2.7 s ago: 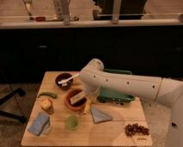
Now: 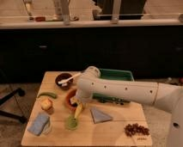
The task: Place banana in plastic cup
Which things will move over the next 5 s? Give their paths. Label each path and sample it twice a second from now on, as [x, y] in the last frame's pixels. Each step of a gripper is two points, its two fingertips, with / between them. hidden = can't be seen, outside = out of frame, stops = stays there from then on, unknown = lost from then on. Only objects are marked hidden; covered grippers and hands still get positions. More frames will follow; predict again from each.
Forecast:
yellow banana: [79, 110] [79, 110] [79, 110] [79, 110] [78, 111] [77, 112] [74, 114] [72, 116] [69, 117] [66, 118] [67, 120]
robot's right gripper: [81, 105]/[79, 104] [81, 105]/[79, 105] [81, 106]/[79, 105] [81, 106]/[79, 105] [81, 106]/[79, 105] [79, 108]/[78, 107] [77, 109]/[75, 108] [74, 113]/[73, 112] [71, 116]/[70, 114] [67, 118]/[66, 117] [67, 121]/[66, 119]

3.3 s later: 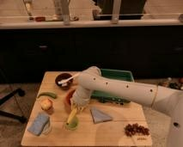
yellow banana: [73, 115] [70, 117] [67, 118] [67, 119] [67, 121] [68, 122] [70, 122] [70, 121] [70, 120] [69, 122] [69, 125]
robot's right gripper: [75, 111]/[74, 110] [73, 115]/[71, 113] [68, 117]/[67, 116] [67, 120]/[66, 118] [67, 123]/[66, 121] [66, 124]/[65, 123] [68, 125]/[66, 123] [68, 123]/[67, 121] [70, 126]/[65, 119] [75, 130]/[61, 113] [75, 129]/[61, 112]

